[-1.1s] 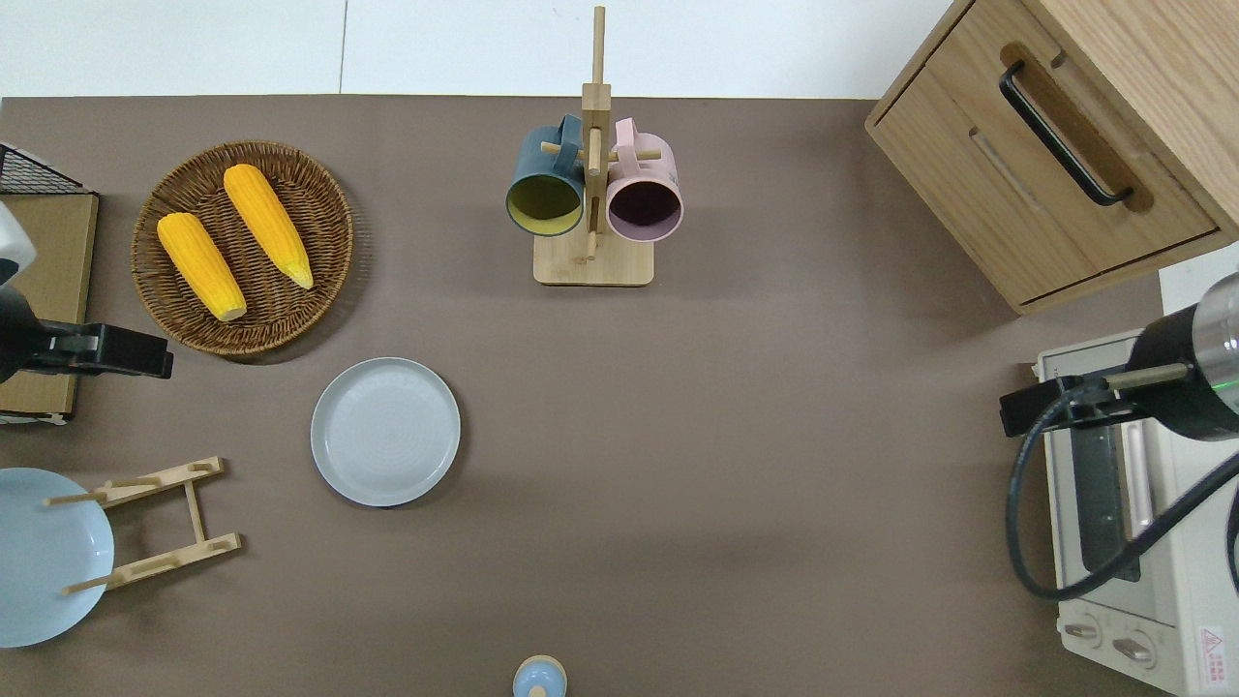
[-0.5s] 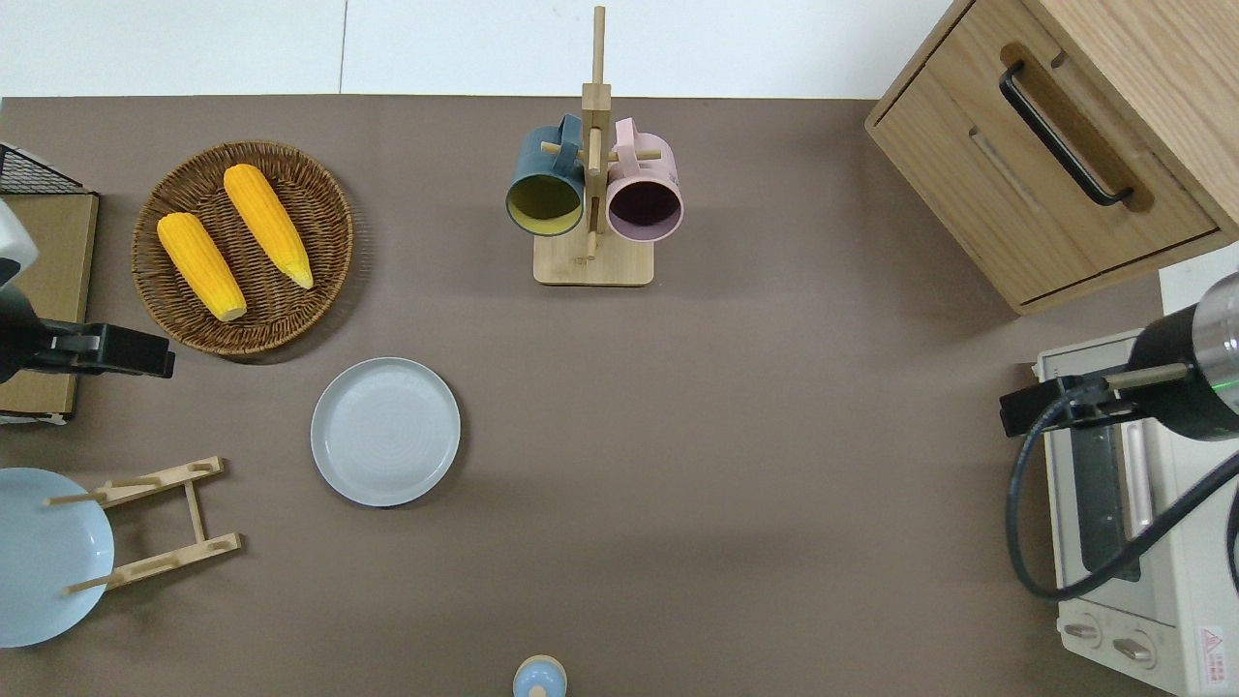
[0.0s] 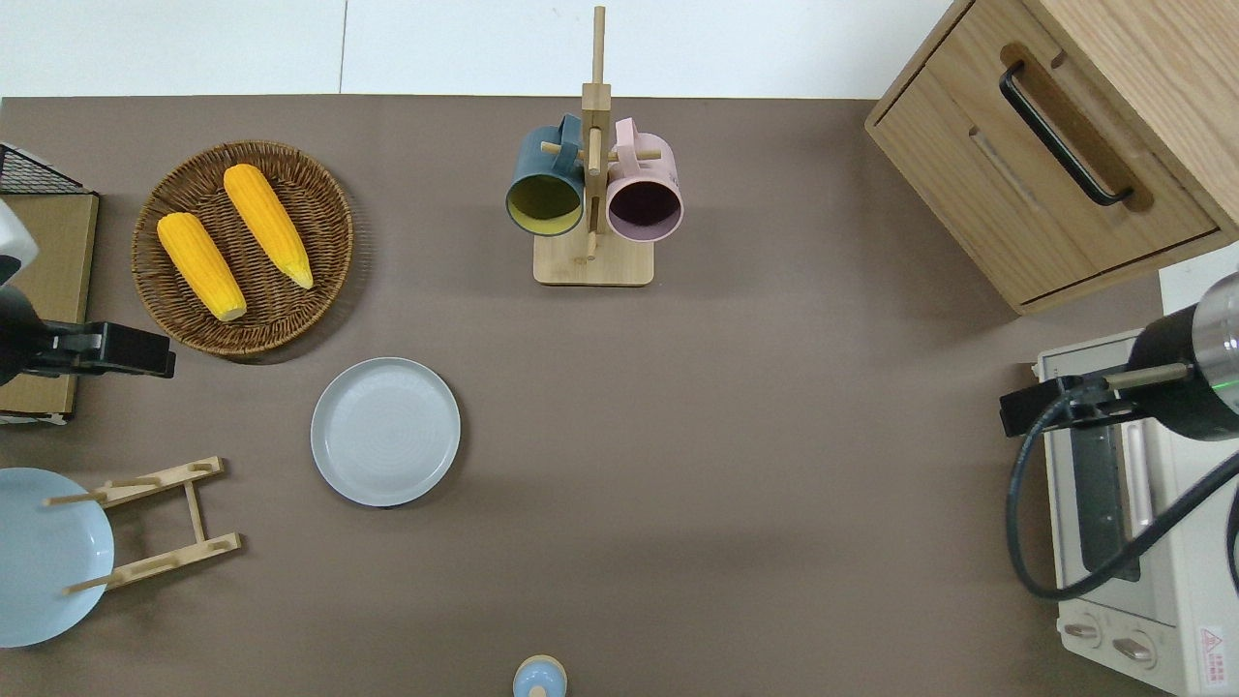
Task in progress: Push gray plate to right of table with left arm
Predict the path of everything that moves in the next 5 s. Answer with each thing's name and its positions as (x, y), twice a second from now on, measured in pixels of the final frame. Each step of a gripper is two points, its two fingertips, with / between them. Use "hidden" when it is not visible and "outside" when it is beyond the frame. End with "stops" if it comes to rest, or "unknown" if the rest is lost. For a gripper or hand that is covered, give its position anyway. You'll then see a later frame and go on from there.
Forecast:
gray plate: (385, 432) (385, 432) (385, 432) (385, 432) (385, 432) (385, 432) (385, 432) (385, 434) (388, 442) (434, 448) (523, 464)
robot's left gripper: (170, 372)/(65, 373) (192, 398)/(91, 401) (237, 405)/(147, 408) (277, 423)/(196, 426) (309, 448)/(235, 450) (332, 451)/(262, 454) (343, 456)/(276, 459) (329, 457)/(305, 458) (320, 453)/(317, 453) (364, 455)/(364, 455) (455, 478)/(455, 478)

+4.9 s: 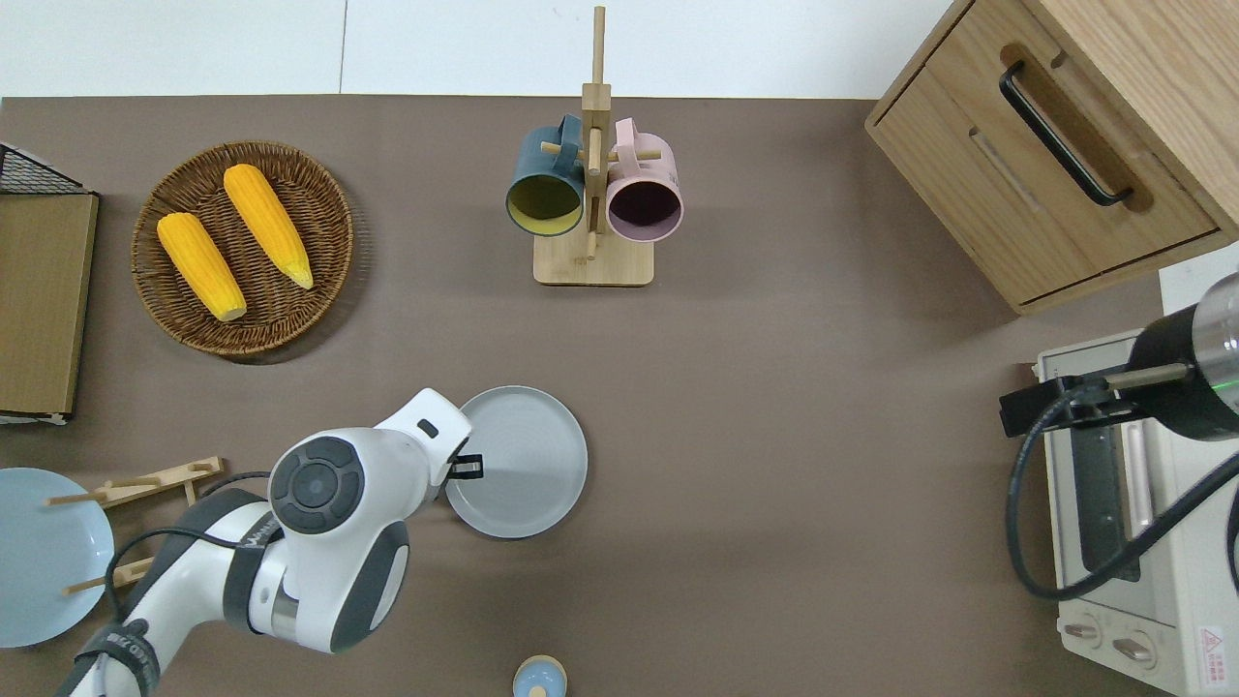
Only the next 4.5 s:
gray plate: (513, 461) (587, 485) (653, 488) (699, 483) (720, 477) stops
robot's left gripper: (444, 474)/(443, 474) (520, 504)/(519, 504) (593, 513)/(592, 513) (644, 506)/(643, 506) (662, 501)/(657, 503) (678, 490)/(625, 507) (628, 478)/(557, 491) (508, 471)/(426, 476) (356, 425)/(262, 425) (244, 395)/(143, 392)

